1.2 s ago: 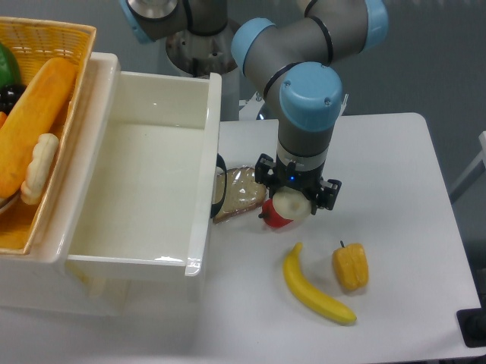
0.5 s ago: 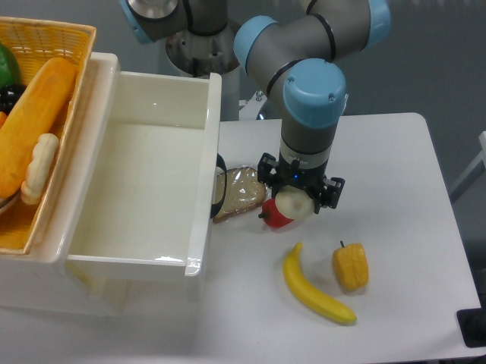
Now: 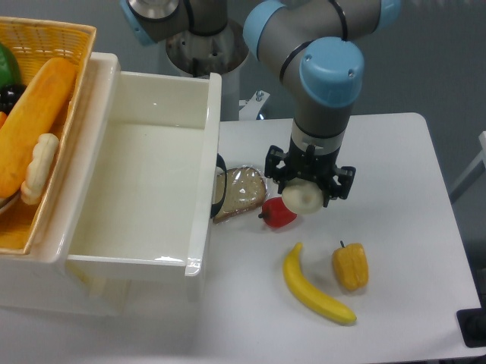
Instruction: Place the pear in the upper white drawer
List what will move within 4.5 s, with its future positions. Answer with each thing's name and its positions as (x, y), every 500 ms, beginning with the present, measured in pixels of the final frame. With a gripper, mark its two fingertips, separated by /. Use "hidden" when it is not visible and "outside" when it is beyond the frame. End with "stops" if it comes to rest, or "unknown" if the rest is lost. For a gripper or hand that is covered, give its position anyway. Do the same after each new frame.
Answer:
pale yellow pear: (302, 196) (305, 179) (278, 146) (235, 125) (204, 125) (177, 129) (161, 139) (157, 166) (164, 209) (175, 242)
gripper: (320, 202)/(289, 193) (323, 187)/(289, 183) (302, 155)/(267, 151) (251, 132)/(216, 124) (210, 130)/(175, 120) (192, 140)/(158, 129) (175, 149)/(140, 136) (175, 153)/(133, 136) (175, 148)/(129, 130) (192, 137)/(144, 121)

